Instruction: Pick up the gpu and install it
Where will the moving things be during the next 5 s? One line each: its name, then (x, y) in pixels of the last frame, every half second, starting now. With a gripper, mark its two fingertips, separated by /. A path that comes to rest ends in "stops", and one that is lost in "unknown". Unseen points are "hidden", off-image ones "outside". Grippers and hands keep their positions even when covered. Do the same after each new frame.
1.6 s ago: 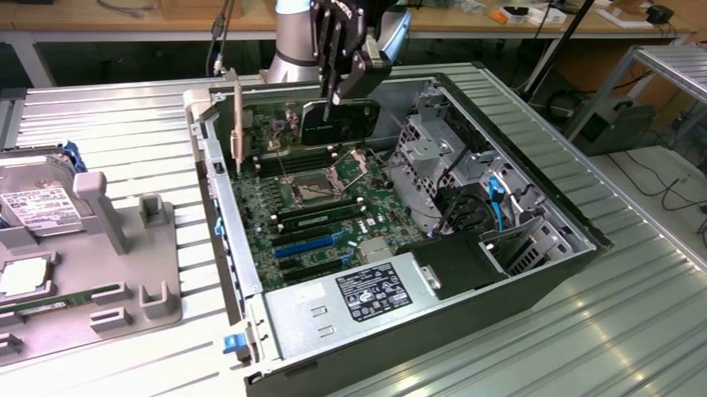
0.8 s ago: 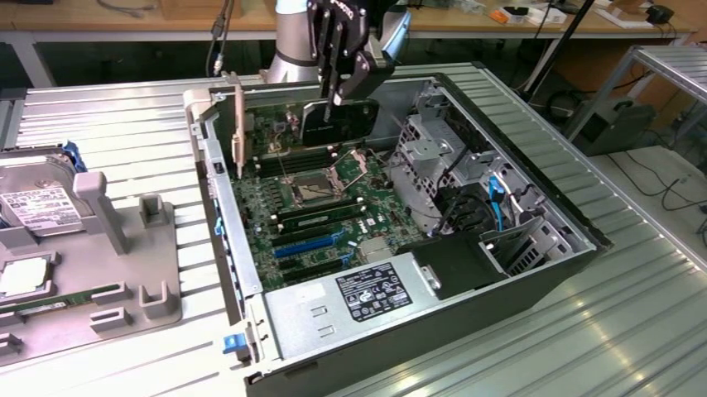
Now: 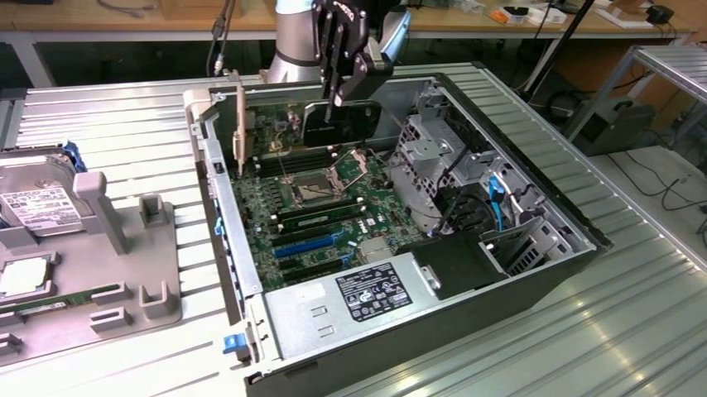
graphics card: (309, 127) (309, 127) (309, 128) (309, 130) (309, 132) (309, 133) (309, 134) (309, 135) (308, 137) stops
gripper: (328, 107)/(334, 116) (328, 107)/(334, 117) (328, 109)/(333, 118) (327, 111)/(333, 120) (327, 113)/(333, 122) (327, 115)/(332, 124) (327, 116)/(332, 125) (327, 117)/(332, 126) (326, 118)/(332, 128) stops

